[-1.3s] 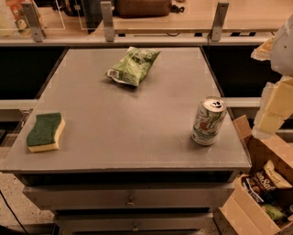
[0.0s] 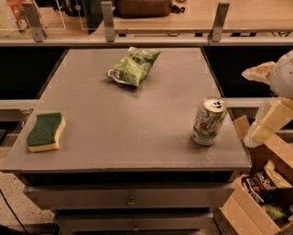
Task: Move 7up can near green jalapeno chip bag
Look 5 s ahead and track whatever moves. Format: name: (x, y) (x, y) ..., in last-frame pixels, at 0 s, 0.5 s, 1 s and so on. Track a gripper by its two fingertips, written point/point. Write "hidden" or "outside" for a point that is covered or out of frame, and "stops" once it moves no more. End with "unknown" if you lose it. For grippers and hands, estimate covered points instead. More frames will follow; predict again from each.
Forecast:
7up can: (209, 121) (209, 121) (209, 121) (208, 122) (201, 119) (177, 100) (156, 85) (141, 75) (137, 72) (142, 73) (154, 82)
robot gripper: (243, 74)/(247, 144) (230, 80)/(236, 145) (218, 87)/(226, 148) (203, 98)/(206, 137) (190, 100)/(192, 128) (168, 81)/(168, 107) (149, 67)/(147, 91) (135, 57)/(131, 80) (131, 55)/(127, 76) (136, 54)/(133, 79) (144, 60)/(143, 89)

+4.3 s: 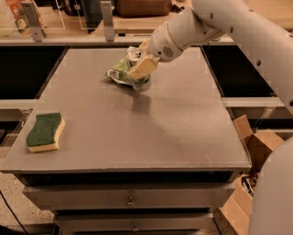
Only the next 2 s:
7up can: (139, 70) (150, 79) (154, 82) stops
robot gripper: (133, 53)/(130, 75) (141, 58)/(140, 85) (150, 61)/(150, 91) (160, 63)/(160, 94) (169, 64)/(170, 98)

